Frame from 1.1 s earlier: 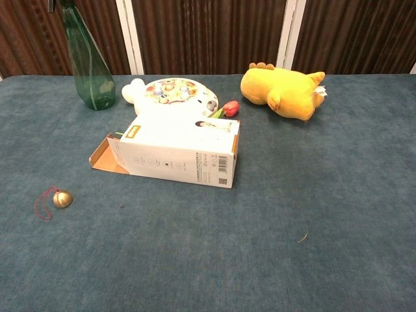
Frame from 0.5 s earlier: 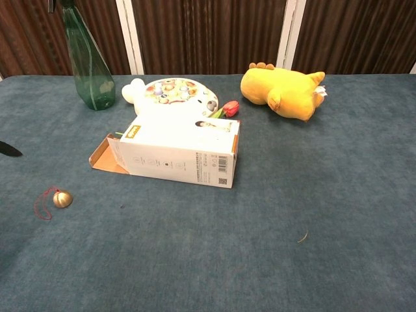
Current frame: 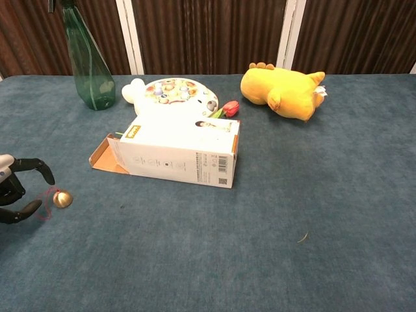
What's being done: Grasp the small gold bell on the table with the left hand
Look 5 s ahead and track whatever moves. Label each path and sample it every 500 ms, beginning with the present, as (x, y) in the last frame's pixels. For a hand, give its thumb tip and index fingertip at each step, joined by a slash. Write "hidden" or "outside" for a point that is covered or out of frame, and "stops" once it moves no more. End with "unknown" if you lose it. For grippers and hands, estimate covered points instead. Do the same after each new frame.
small gold bell with red cord: (62, 199) (62, 199) (62, 199) (63, 199) (63, 199) (62, 198) (59, 194) (54, 178) (52, 173) (60, 191) (64, 201)
left robot hand: (41, 201)/(53, 184) (51, 198)/(58, 187) (58, 195)/(59, 190) (59, 194)/(60, 190) (60, 193)/(60, 190) (59, 191)/(59, 188) (55, 186)/(57, 184) (50, 170)/(51, 169) (48, 165)/(50, 163) (56, 184)/(58, 182) (54, 192)/(58, 183)

